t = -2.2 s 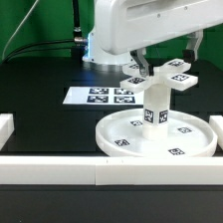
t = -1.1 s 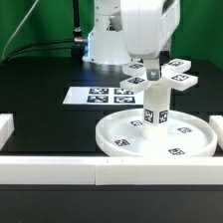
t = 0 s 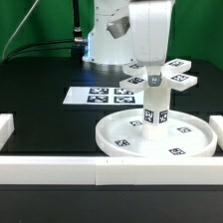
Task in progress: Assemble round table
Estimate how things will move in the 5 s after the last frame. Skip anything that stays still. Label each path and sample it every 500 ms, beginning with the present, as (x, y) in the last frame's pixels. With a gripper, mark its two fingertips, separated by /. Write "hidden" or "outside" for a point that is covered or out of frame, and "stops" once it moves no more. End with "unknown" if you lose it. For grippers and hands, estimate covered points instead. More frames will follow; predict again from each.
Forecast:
gripper: (155, 83)/(157, 69) (154, 87)/(156, 72) (153, 85)/(156, 75) (147, 85)/(161, 75) (143, 83)/(169, 77) (143, 82)/(172, 78) (145, 80)/(172, 80) (151, 78)/(169, 82) (154, 78)/(166, 82) (159, 77)/(159, 83) (160, 73)/(161, 81)

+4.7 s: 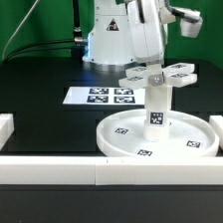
gripper: (159, 77)/(158, 83) (162, 62)/(164, 68) (160, 62)/(175, 68) (157, 62)/(189, 63) (152, 66)/(195, 61) (159, 70)/(201, 63) (160, 75)/(191, 65) (167, 78)/(185, 67) (169, 77)/(173, 66) (163, 78)/(165, 67) (152, 82)/(157, 70)

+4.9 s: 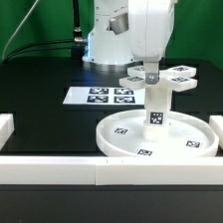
gripper: (153, 81)/(158, 69) (154, 85)/(158, 72) (154, 85)/(157, 75) (152, 84)/(159, 76) (144, 83)/(166, 77) (144, 82)/(172, 79) (146, 80)/(174, 80) (147, 79)/(171, 82) (150, 79)/(168, 83) (155, 78)/(163, 84) (161, 78)/(157, 84)

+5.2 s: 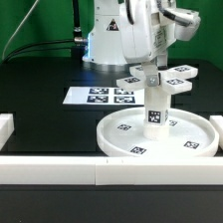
gripper: (161, 78)/(156, 84) (166, 59)/(159, 64) (162, 59)/(171, 63) (157, 59)/(182, 59) (152, 61)/(193, 57) (152, 62)/(196, 56) (155, 61)/(192, 55) (157, 64)/(184, 57) (156, 70)/(168, 63) (154, 74)/(163, 66) (153, 83)/(162, 74)

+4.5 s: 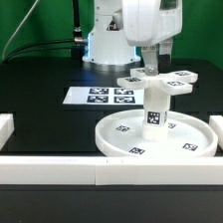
gripper: (154, 74)/(163, 66) (153, 83)/(162, 74) (152, 84)/(159, 77) (148, 84)/(160, 77) (143, 83)/(165, 78) (142, 82)/(169, 78) (144, 80)/(172, 79) (146, 79)/(171, 79) (152, 78)/(166, 80) (155, 78)/(163, 81) (163, 78)/(156, 81)

